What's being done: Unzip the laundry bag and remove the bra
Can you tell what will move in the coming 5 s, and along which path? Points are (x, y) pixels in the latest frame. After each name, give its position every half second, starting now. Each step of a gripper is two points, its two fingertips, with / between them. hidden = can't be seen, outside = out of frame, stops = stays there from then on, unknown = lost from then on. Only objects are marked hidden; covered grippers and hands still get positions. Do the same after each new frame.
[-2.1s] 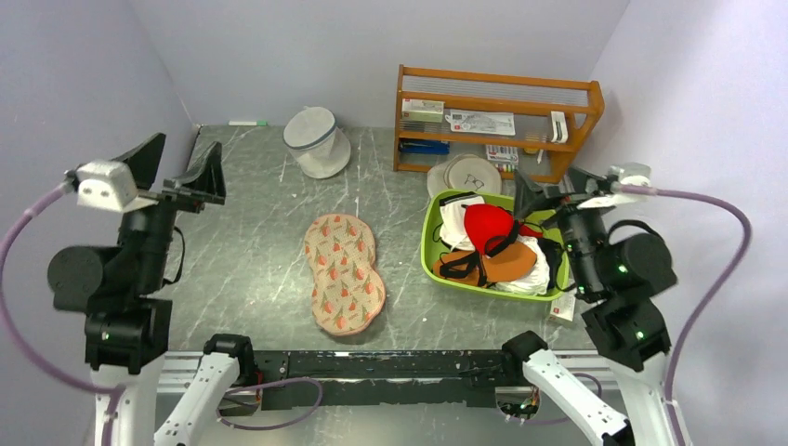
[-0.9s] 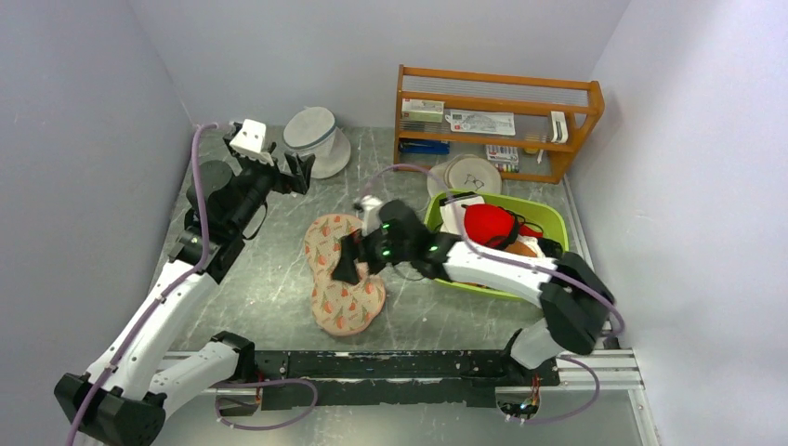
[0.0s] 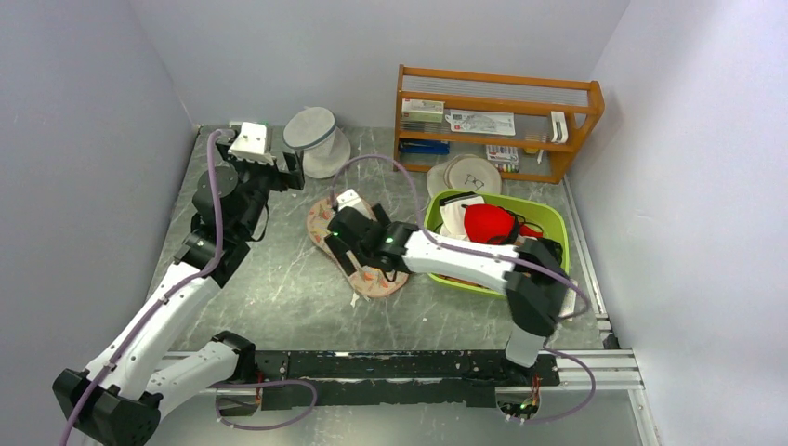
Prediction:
peach patterned laundry bag: (358, 245) (362, 245) (361, 245) (359, 244) (360, 243) (360, 240) (357, 230) (352, 223) (346, 222) (351, 227) (351, 227)
robot's left gripper: (260, 141)/(301, 148) (316, 184)/(342, 213) (353, 238)/(355, 274) (359, 268)/(354, 299) (360, 276)/(359, 284) (363, 275)/(363, 275) (358, 251)/(358, 251) (357, 242)/(357, 242) (366, 243)/(366, 243) stops
robot's right gripper: (351, 258)/(383, 237) (395, 236)/(434, 221) (419, 237)/(460, 225) (425, 235)/(466, 223) (422, 237)/(463, 225) (412, 245)/(450, 232) (386, 274)/(415, 262) (388, 261)/(402, 259) (381, 237)/(401, 234) (384, 260)/(398, 254) (373, 254)/(386, 251)

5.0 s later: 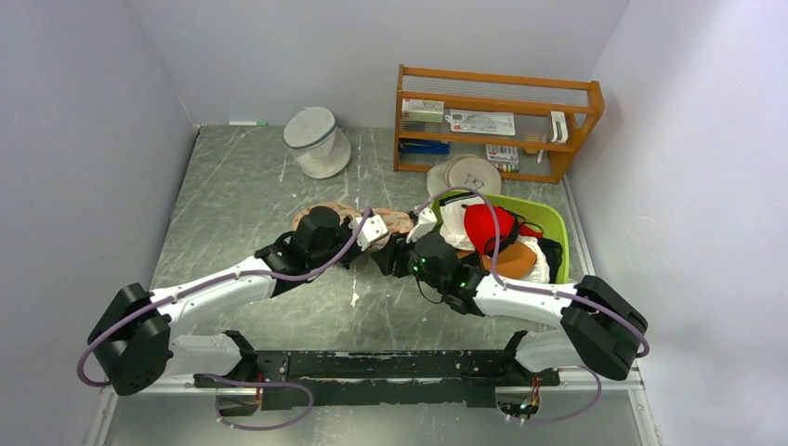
robot's left gripper: (370, 240)/(370, 240) (371, 240)/(371, 240) (372, 240)/(372, 240) (374, 240)/(374, 240) (373, 241)/(373, 241) (374, 241)/(374, 241) (374, 241)/(374, 241) (374, 240)/(374, 240) (374, 239)/(374, 239) (378, 234)/(388, 259) (381, 244)/(386, 259)
robot's right gripper: (373, 254)/(386, 251) (377, 247)/(384, 246) (383, 246)/(386, 246) (390, 246)/(395, 246) (395, 252)/(403, 249) (383, 259)/(394, 256) (382, 250)/(391, 248) (389, 248)/(391, 248) (410, 235)/(411, 234) (401, 244)/(402, 243) (386, 254)/(387, 253)

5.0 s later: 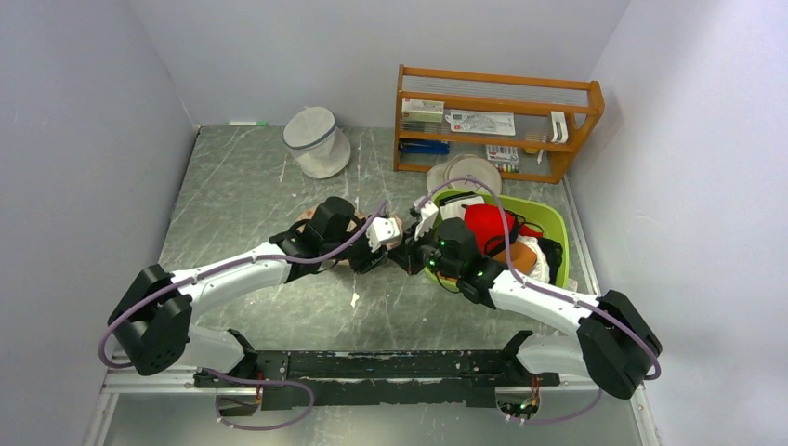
peach patterned laundry bag: (348, 235) (346, 232) (352, 229) (356, 236) (355, 241) (361, 238) (381, 227) (381, 232) (374, 238) (381, 233) (371, 245)
robot's left gripper: (381, 244)/(386, 260) (378, 246)/(378, 246) (374, 239)/(378, 250) (378, 235)/(385, 264) (377, 238)/(383, 259) (381, 250)/(381, 250) (379, 243)/(381, 249) (379, 237)/(386, 265) (375, 244)/(376, 247) (372, 236)/(372, 236) (374, 233)/(382, 263)
robot's right gripper: (387, 253)/(387, 253) (391, 248)/(392, 248) (407, 234)/(408, 234) (395, 247)/(396, 246) (384, 256)/(385, 256) (391, 251)/(392, 251) (412, 231)/(413, 231) (391, 244)/(392, 244) (383, 248)/(384, 248) (415, 226)/(416, 226) (400, 232)/(401, 231)

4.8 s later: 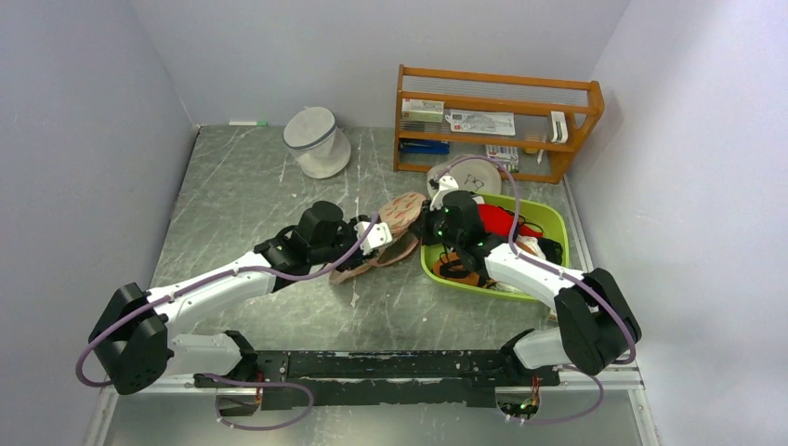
peach patterned laundry bag: (379, 238) (353, 259) (351, 256) (350, 251) (342, 261) (332, 266) (331, 260) (321, 256) (319, 256) (327, 260) (328, 262)
robot's left gripper: (372, 236)/(377, 252) (371, 231)/(383, 262) (375, 241)/(377, 244) (369, 236)/(369, 236) (370, 226)/(380, 256) (374, 237)/(381, 257) (372, 239)/(372, 239) (362, 234)/(362, 234) (360, 230)/(365, 243) (333, 186)/(356, 212) (265, 118)/(301, 119)
robot's right gripper: (410, 227)/(411, 227) (381, 245)/(382, 244) (381, 244)/(381, 244) (405, 228)/(406, 228) (399, 231)/(400, 231) (382, 245)/(383, 244) (383, 243)/(384, 242) (390, 234)/(391, 234) (381, 225)/(383, 225) (386, 246)/(407, 237) (348, 271)/(369, 247)

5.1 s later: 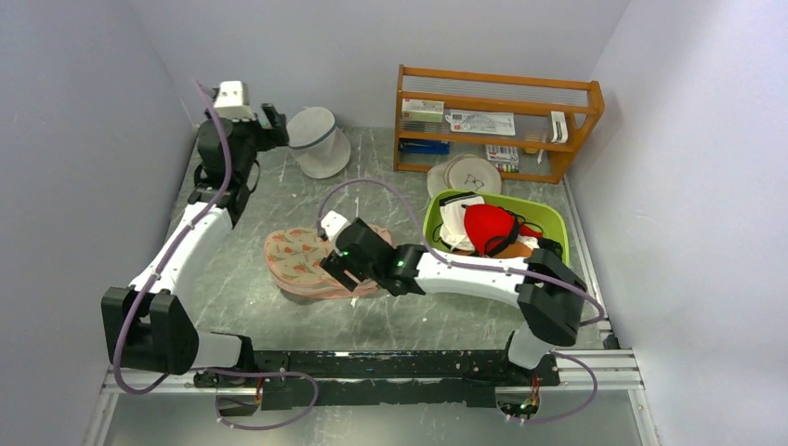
peach patterned laundry bag: (327, 262) (327, 262) (329, 262) (330, 261) (334, 252) (334, 238) stops
black bra: hidden hidden hidden (326, 257) (327, 254) (327, 254) (327, 254) (327, 254) (327, 254) (324, 253) (355, 223)
robot's left gripper: (247, 117)/(282, 115) (221, 128)/(249, 119) (241, 129)/(266, 123) (251, 129)/(276, 125) (251, 132)/(276, 128) (249, 132)/(274, 128) (253, 132)/(280, 129) (285, 129)/(313, 135) stops
robot's right gripper: (342, 270)/(363, 245) (335, 286)/(350, 259) (341, 273)/(346, 266) (342, 251)/(345, 247) (351, 196)/(356, 192) (343, 190)/(368, 170) (347, 229)/(376, 218) (363, 236)/(383, 238) (367, 244)/(383, 247) (364, 245)/(366, 246) (372, 205)/(373, 205)

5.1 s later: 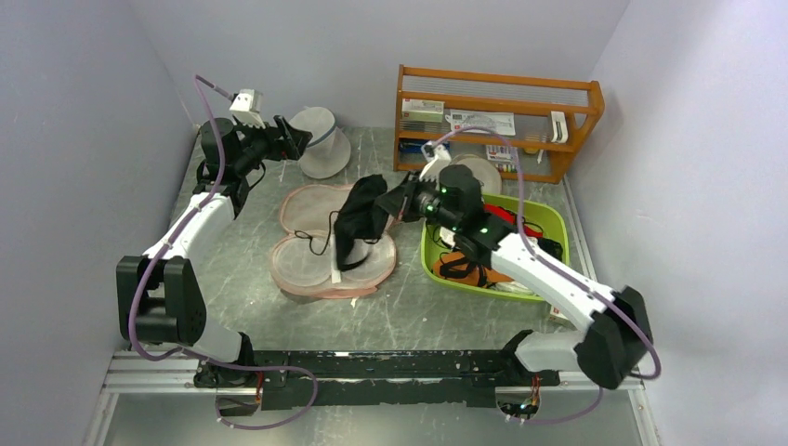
black bra: (359, 218) (421, 186) (460, 151) (540, 149) (559, 156) (530, 172) (472, 201) (487, 222) (484, 232) stops
robot's left gripper: (284, 130)/(310, 134) (272, 129)/(294, 122) (278, 129)/(298, 123) stops
robot's right gripper: (378, 199)/(378, 199) (455, 167)/(456, 167) (503, 132)/(505, 132) (586, 124)/(588, 125) (620, 135)/(622, 136) (556, 148)/(558, 148) (507, 189)/(508, 190) (544, 219)/(545, 220) (539, 247)/(541, 248) (538, 216)/(560, 242) (512, 194)/(540, 217)

